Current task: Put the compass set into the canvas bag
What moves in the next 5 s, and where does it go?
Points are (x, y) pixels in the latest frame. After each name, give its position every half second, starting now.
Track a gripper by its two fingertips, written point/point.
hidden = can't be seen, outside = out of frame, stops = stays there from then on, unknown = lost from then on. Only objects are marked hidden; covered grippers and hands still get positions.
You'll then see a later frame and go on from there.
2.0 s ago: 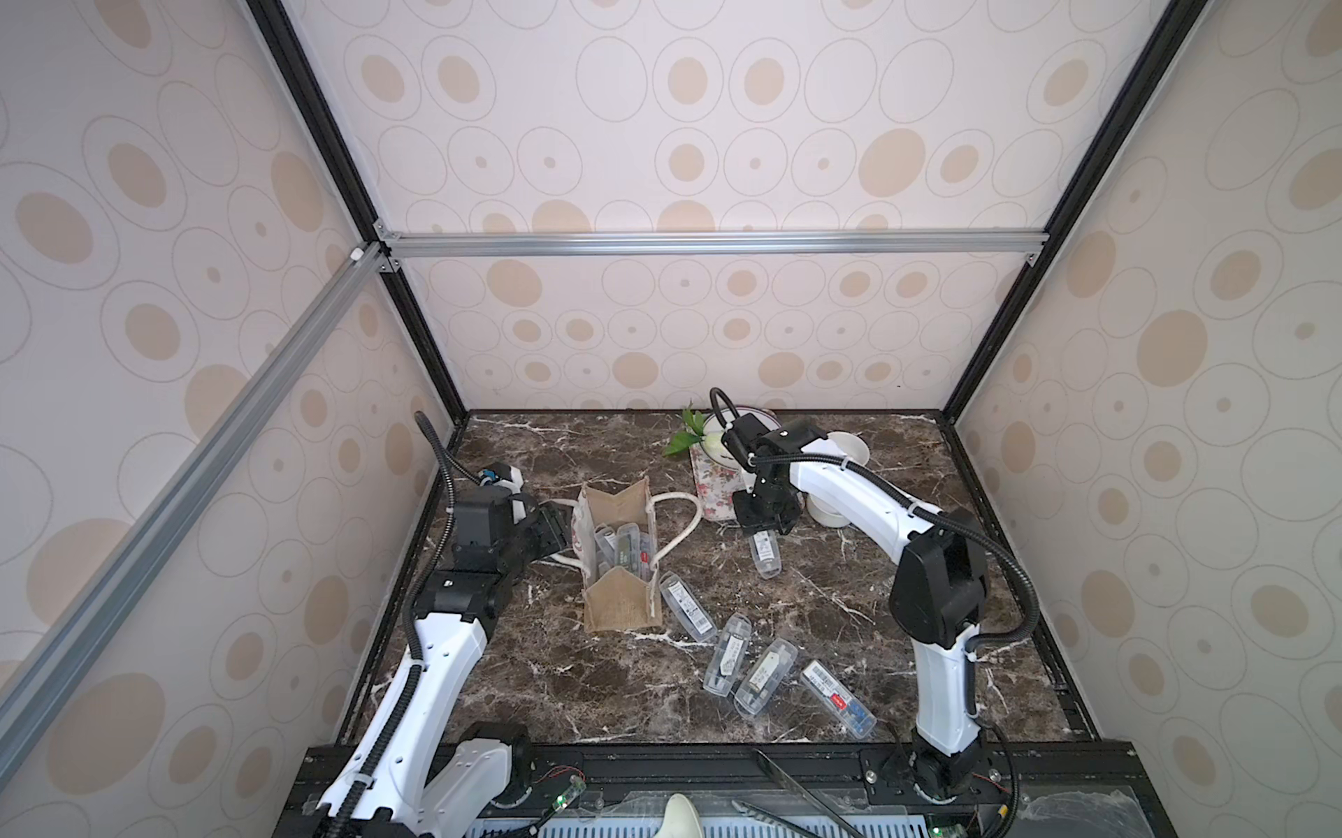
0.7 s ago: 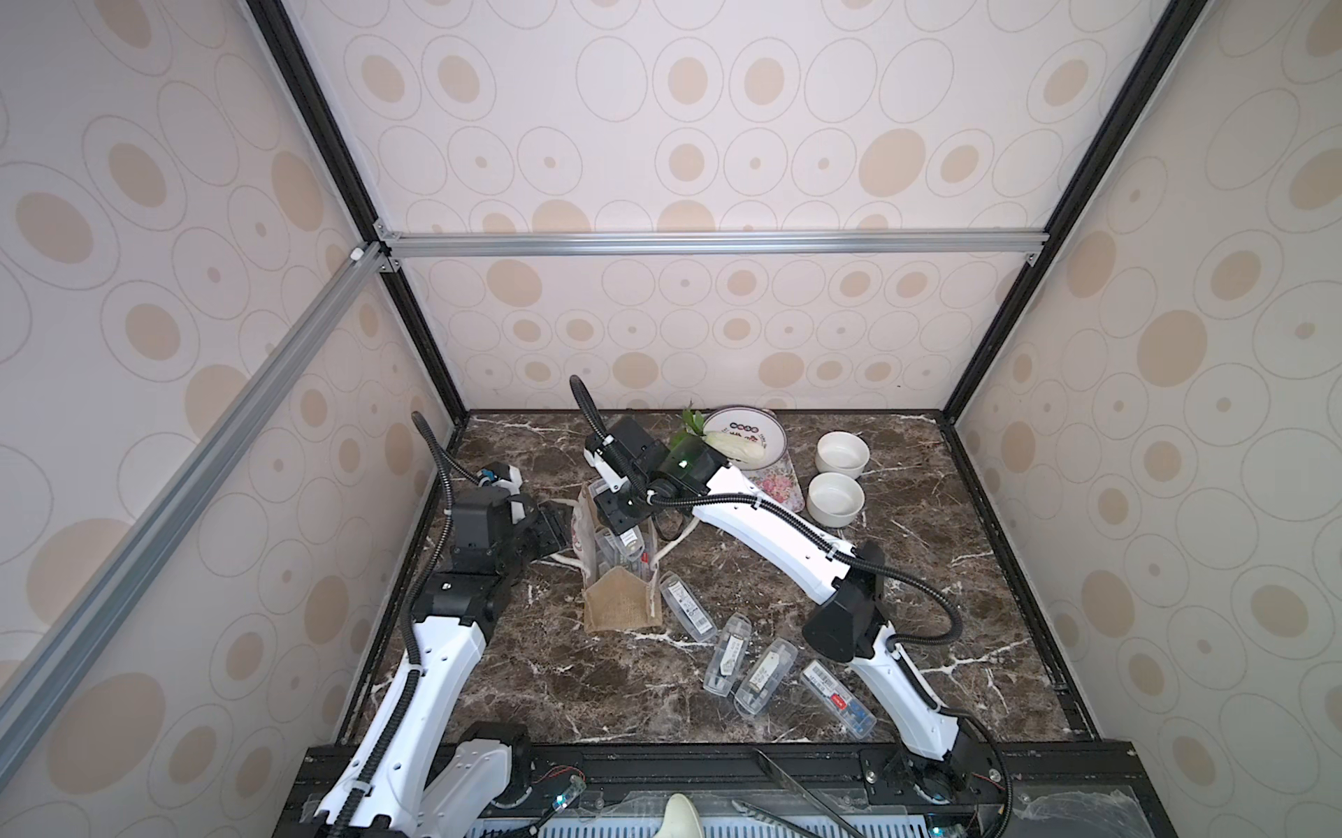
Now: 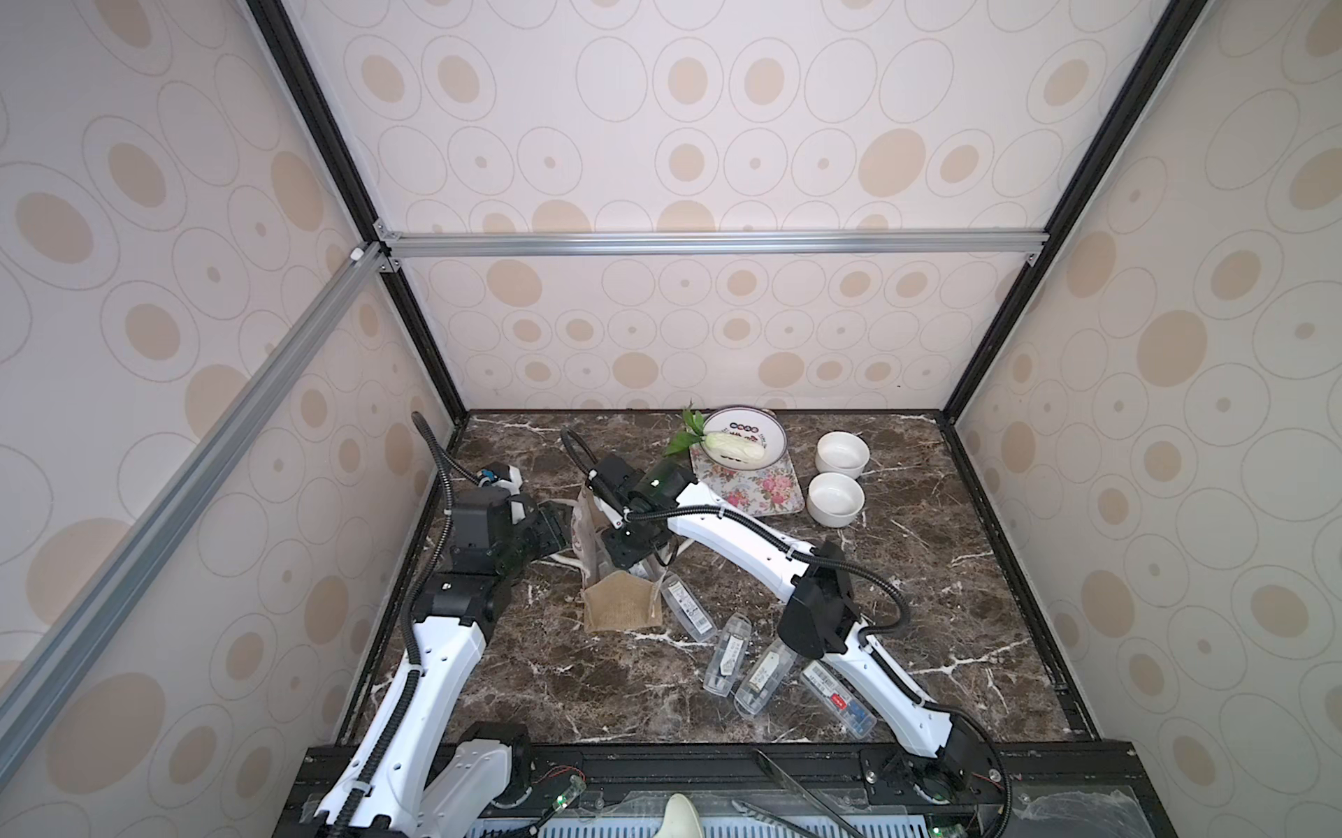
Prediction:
clear compass case with grey label: (688, 608) (688, 608) (688, 608) (688, 608) (688, 608) (688, 608) (689, 608) (691, 609) (698, 606) (713, 591) (757, 549)
right gripper: (621, 564)/(656, 547) (659, 553)/(697, 538) (698, 543)/(737, 530) (736, 532)/(778, 522) (720, 576)/(763, 561) (687, 598)/(727, 580) (671, 610)/(709, 592) (669, 607)/(704, 591) (678, 604)/(709, 588) (696, 591)/(725, 577) (740, 547)/(771, 538)

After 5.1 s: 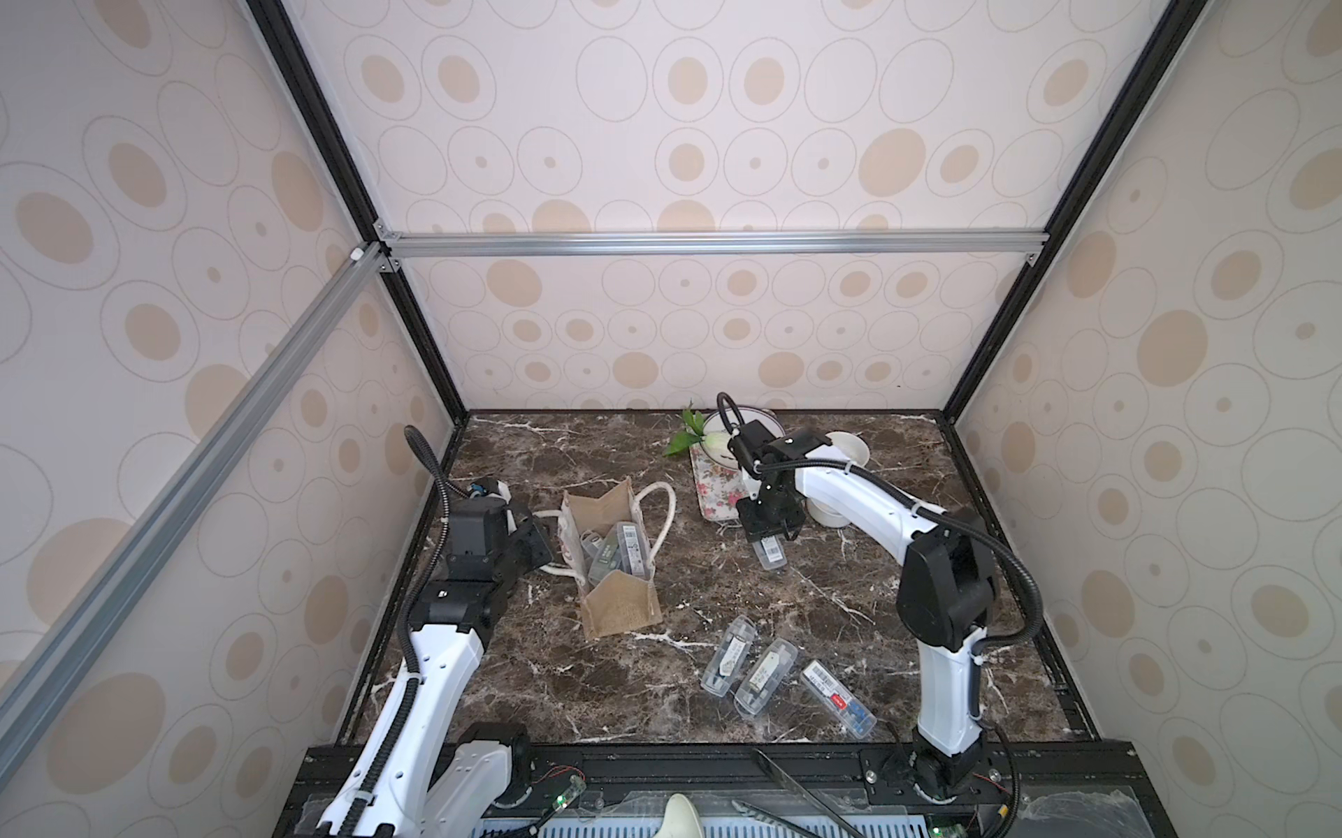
clear compass case with grey label: (765, 541) (706, 494) (627, 515) (613, 549) stops
right gripper: (749, 538)/(780, 530) (694, 506)/(724, 495) (617, 537)/(646, 524) (603, 562)/(635, 547) (615, 556)/(652, 539) (642, 522)/(682, 505) (760, 567)/(805, 554) (804, 636)/(851, 623) (805, 656)/(852, 645) stops

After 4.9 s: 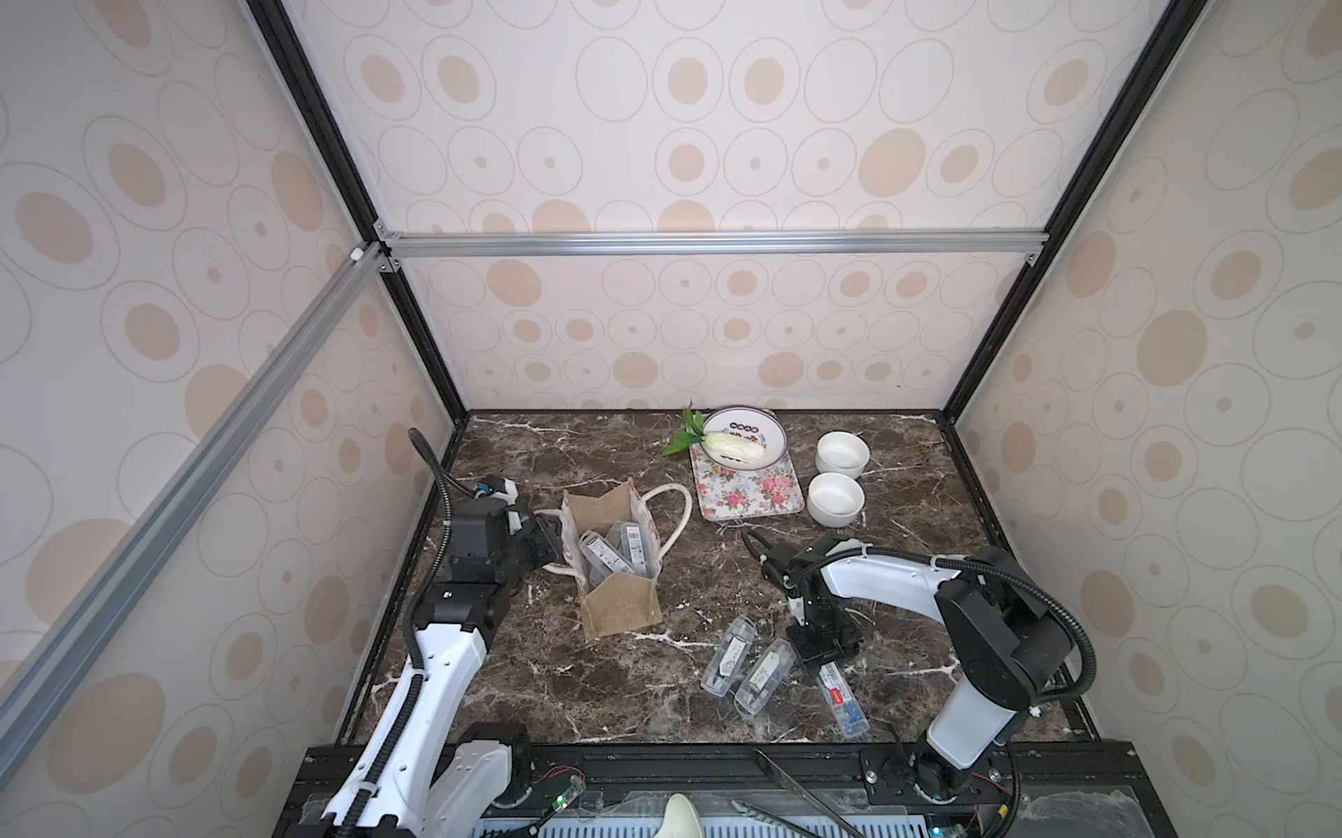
compass case with red and blue label: (841, 698) (826, 649) (826, 649) (828, 641) (742, 497) (639, 511) (621, 546) stops
right gripper: (807, 666)/(845, 656) (799, 622)/(832, 612) (803, 643)/(847, 633) (807, 633)/(841, 624) (728, 505)/(759, 494) (627, 526)/(657, 512) (603, 555)/(634, 540) (600, 564)/(637, 548) (627, 513)/(667, 499) (707, 560)/(755, 556) (771, 600)/(825, 604)

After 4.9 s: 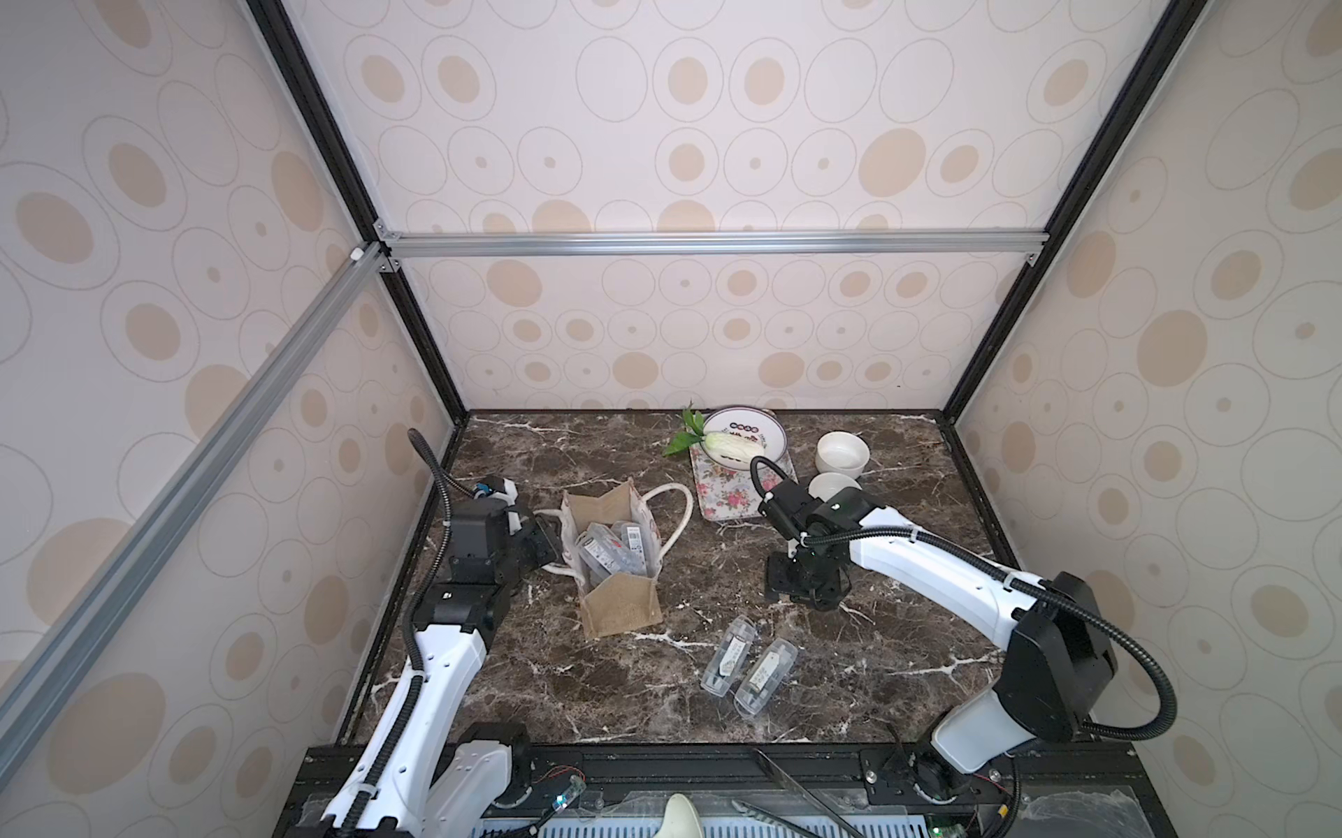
clear compass case with cream label: (765, 677) (765, 677) (765, 677) (765, 677) (769, 682) (771, 685) (772, 686) (775, 687) (779, 674) (786, 637) (788, 637)
right gripper: (772, 597)/(826, 601) (768, 610)/(822, 616) (764, 624)/(819, 632) (763, 636)/(819, 647) (765, 644)/(816, 653) (767, 644)/(812, 652) (762, 645)/(815, 655) (764, 650)/(810, 658) (766, 635)/(805, 638) (769, 601)/(804, 601) (763, 620)/(811, 620)

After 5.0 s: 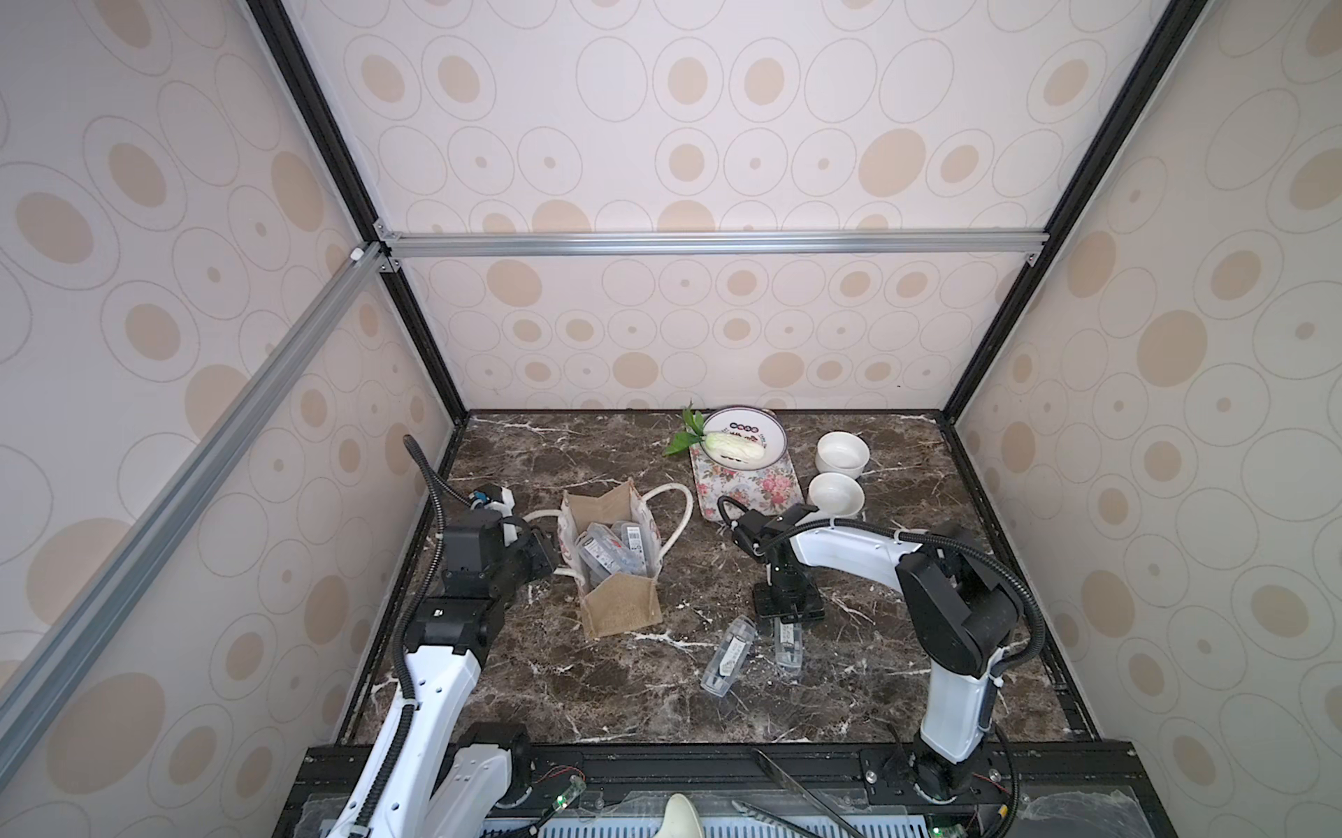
clear compass case with cream label: (788, 637) (786, 639) (792, 635) (751, 519) (649, 512) (627, 545) stops
right gripper: (763, 620)/(812, 620) (765, 622)/(809, 622) (775, 622)/(809, 620) (739, 522)/(770, 516) (636, 526)/(665, 513) (610, 557)/(640, 543) (632, 560)/(675, 546) (723, 583)/(774, 582) (747, 601)/(801, 609) (716, 612)/(768, 623) (720, 618)/(774, 625)

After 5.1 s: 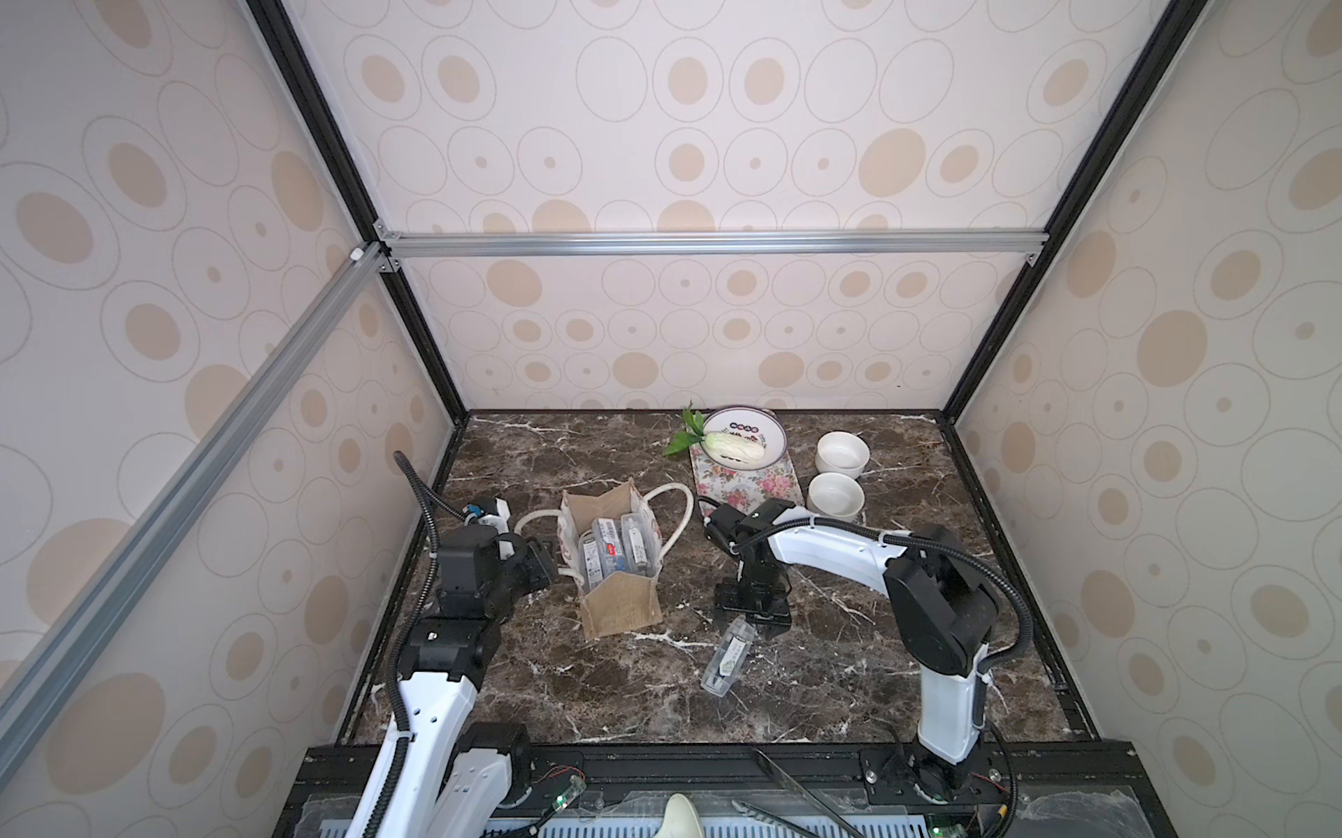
clear compass case with cream label: (730, 656) (730, 656) (730, 656) (733, 660) (734, 664) (732, 668) (738, 677) (740, 675) (740, 677) (747, 666) (751, 616)
right gripper: (721, 620)/(776, 626) (719, 618)/(772, 624) (723, 618)/(770, 622) (725, 624)/(776, 628) (723, 631)/(777, 635) (721, 635)/(773, 639) (725, 633)/(763, 635) (721, 628)/(770, 631) (723, 639)/(767, 641) (728, 624)/(763, 622) (730, 578)/(763, 576)

